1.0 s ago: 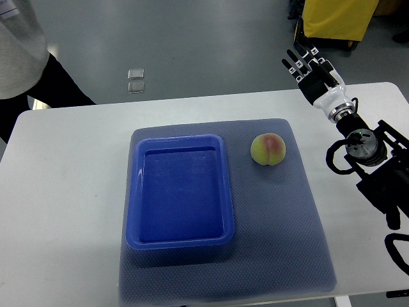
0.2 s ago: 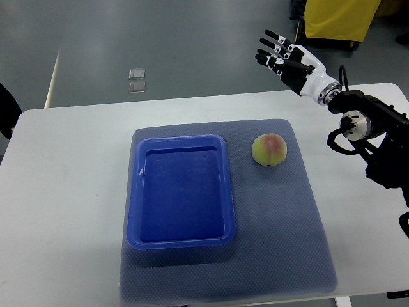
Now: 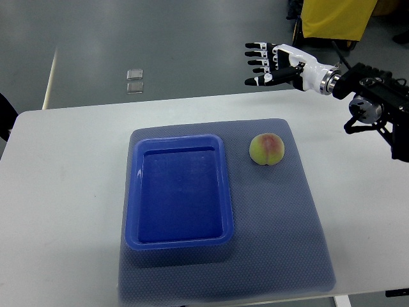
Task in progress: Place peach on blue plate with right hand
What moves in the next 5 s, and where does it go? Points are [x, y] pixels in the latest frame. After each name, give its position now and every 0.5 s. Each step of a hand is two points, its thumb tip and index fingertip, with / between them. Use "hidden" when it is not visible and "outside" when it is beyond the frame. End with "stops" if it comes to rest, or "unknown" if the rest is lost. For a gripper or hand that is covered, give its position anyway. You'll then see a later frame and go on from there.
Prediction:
yellow-red peach: [268, 150] [268, 150] [268, 150] [268, 150] [268, 152] [275, 86] [244, 101] [204, 143] [173, 178] [177, 181] [175, 181]
right robot hand: [246, 82]/[247, 45] [279, 130]/[250, 99] [277, 148]/[250, 118] [273, 162]/[248, 132] [267, 166]/[249, 144] [275, 103]/[251, 79] [245, 118]/[221, 95] [203, 159]/[182, 137] [172, 192]/[153, 172] [189, 157]/[173, 138] [213, 71]/[206, 56]

